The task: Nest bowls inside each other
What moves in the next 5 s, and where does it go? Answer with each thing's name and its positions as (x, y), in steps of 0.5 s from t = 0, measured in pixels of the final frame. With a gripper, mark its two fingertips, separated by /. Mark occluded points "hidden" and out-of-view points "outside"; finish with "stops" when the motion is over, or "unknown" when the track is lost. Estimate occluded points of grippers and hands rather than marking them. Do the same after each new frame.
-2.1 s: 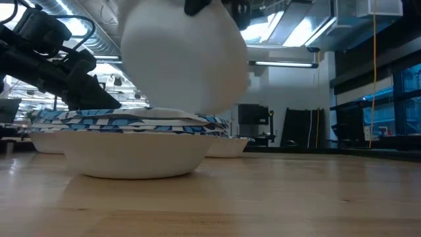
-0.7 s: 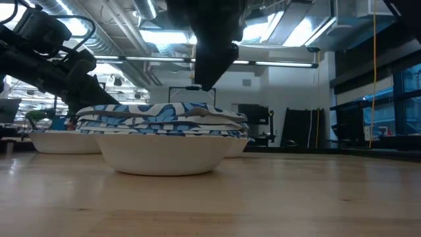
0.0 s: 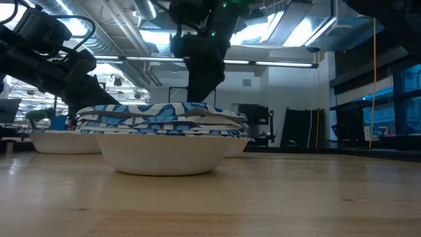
stack of blue-patterned paper bowls: (165, 146) (165, 146) (165, 146) (165, 146) (165, 146) (165, 146) (167, 146) (175, 146) (178, 145) stops
blue-patterned paper bowl: (163, 134) (163, 134) (163, 134) (163, 134) (163, 134) (163, 134) (165, 134) (175, 135) (179, 136) stops
blue-patterned paper bowl: (214, 146) (214, 146) (215, 146) (215, 146) (209, 120) (199, 78) (189, 55) (182, 98) (183, 117) (182, 127) (182, 127)
robot's left gripper: (117, 111)/(120, 107) (117, 111)/(120, 107) (117, 111)/(120, 108) (117, 112)/(120, 108) (117, 112)/(120, 108) (117, 112)/(120, 108) (117, 112)/(120, 108) (117, 112)/(119, 109) (117, 113)/(119, 109) (117, 112)/(118, 108) (125, 98)/(125, 93)
robot's right gripper: (189, 102)/(194, 105) (186, 128)/(192, 128) (186, 136)/(192, 136) (190, 140)/(192, 140) (206, 127)/(206, 127) (195, 54)/(195, 54) (160, 11)/(160, 12) (151, 74)/(152, 75) (146, 73)/(153, 78) (177, 79)/(182, 79) (180, 61)/(184, 61)

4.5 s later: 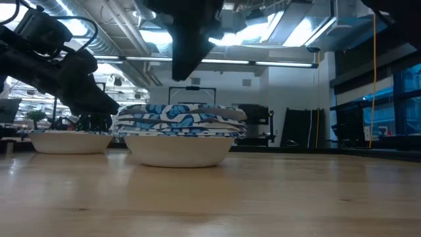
robot's left gripper: (117, 112)/(118, 108) (125, 98)/(125, 93) (124, 98)/(125, 93) (124, 98)/(125, 92) (124, 99)/(125, 93) (124, 99)/(126, 94) (122, 100)/(126, 95) (129, 86)/(131, 85) (143, 110)/(144, 112) (152, 132)/(151, 136) (150, 138)/(150, 140)
robot's right gripper: (177, 79)/(182, 79) (180, 61)/(184, 61) (207, 19)/(209, 20) outside (290, 17)/(292, 17) (267, 57)/(269, 58) (275, 84)/(276, 85) (275, 74)/(276, 76) (276, 75)/(276, 77) (276, 77)/(276, 79) (277, 81)/(277, 82)

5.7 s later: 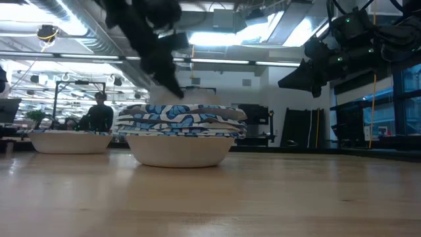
stack of blue-patterned paper bowls: (180, 145) (176, 145) (155, 147) (155, 147) (153, 146) (177, 144) stops
blue-patterned paper bowl: (180, 136) (177, 136) (155, 133) (155, 133) (153, 135) (178, 137) stops
blue-patterned paper bowl: (182, 127) (179, 126) (156, 119) (156, 119) (155, 124) (178, 130) stops
blue-patterned paper bowl: (185, 107) (197, 80) (184, 70) (168, 34) (157, 84) (176, 101) (177, 116) (178, 129) stops
robot's left gripper: (182, 96)/(182, 96) (174, 58)/(174, 58) (166, 39)/(166, 39) outside (129, 56)/(129, 56) (160, 84)/(160, 84) (169, 117)/(169, 117) (168, 124)/(167, 124) (174, 97)/(172, 94) (172, 89)/(170, 85) (173, 88)/(171, 83)
robot's right gripper: (278, 84)/(278, 85) (278, 84)/(278, 86) (278, 86)/(279, 87) (281, 93)/(281, 94) stops

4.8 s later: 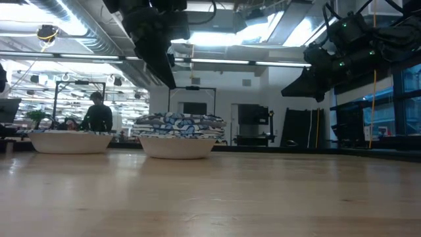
blue-patterned paper bowl: (178, 138) (178, 138) (178, 138) (178, 138) (178, 138) (178, 138) (178, 138) (178, 138) (178, 138) (175, 138) (169, 138)
blue-patterned paper bowl: (179, 133) (179, 133) (179, 133) (179, 133) (179, 133) (179, 133) (179, 133) (179, 133) (179, 133) (175, 133) (170, 133)
blue-patterned paper bowl: (180, 128) (180, 128) (180, 128) (180, 128) (180, 128) (180, 128) (180, 128) (180, 128) (180, 128) (176, 128) (171, 128)
blue-patterned paper bowl: (70, 142) (70, 142) (70, 142) (70, 142) (70, 142) (70, 142) (71, 140) (91, 121) (145, 88) (164, 98) (170, 114)
robot's left gripper: (173, 88)/(171, 83) (171, 90)/(169, 82) (172, 90)/(171, 80) (110, 100)/(112, 100) (83, 120)/(86, 124) (70, 135)/(71, 141) (71, 139)/(71, 140) (92, 116)/(92, 116) (152, 56)/(152, 56) (159, 96)/(159, 96) (166, 102)/(167, 102)

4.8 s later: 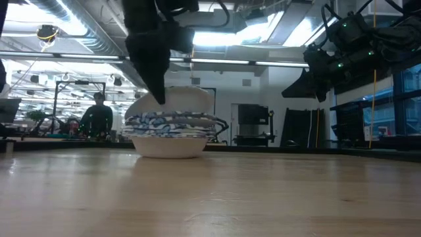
blue-patterned paper bowl: (170, 111) (171, 120) (171, 124) stops
blue-patterned paper bowl: hidden hidden hidden hidden hidden hidden hidden hidden (1, 133) (62, 53) (148, 48)
robot's left gripper: (161, 103)/(161, 103) (170, 103)/(172, 100) (151, 64)/(149, 59) (101, 55)/(96, 48) (28, 101)/(9, 94) outside outside outside outside (81, 83)/(81, 83) (157, 75)/(157, 75)

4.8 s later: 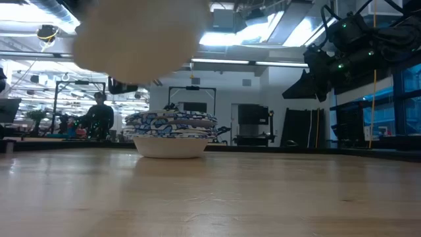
blue-patterned paper bowl: (141, 36) (157, 65) (167, 99) (168, 117) stops
robot's left gripper: (148, 69)/(148, 69) (159, 68)/(159, 68) (152, 95)/(152, 95) (152, 114)/(152, 114) (160, 112)/(165, 107) (167, 87)/(171, 81) (150, 33)/(154, 27) (132, 54)/(136, 49) (119, 68)/(123, 64) (111, 80)/(115, 75) (107, 94)/(111, 89)
robot's right gripper: (282, 96)/(282, 96) (282, 95)/(282, 96) (281, 94)/(282, 95) (281, 94)/(282, 95) (281, 94)/(282, 95) (282, 91)/(282, 92) (291, 55)/(291, 57) (297, 62)/(297, 64) (301, 74)/(301, 75) (306, 81)/(306, 82) (309, 89)/(309, 90)

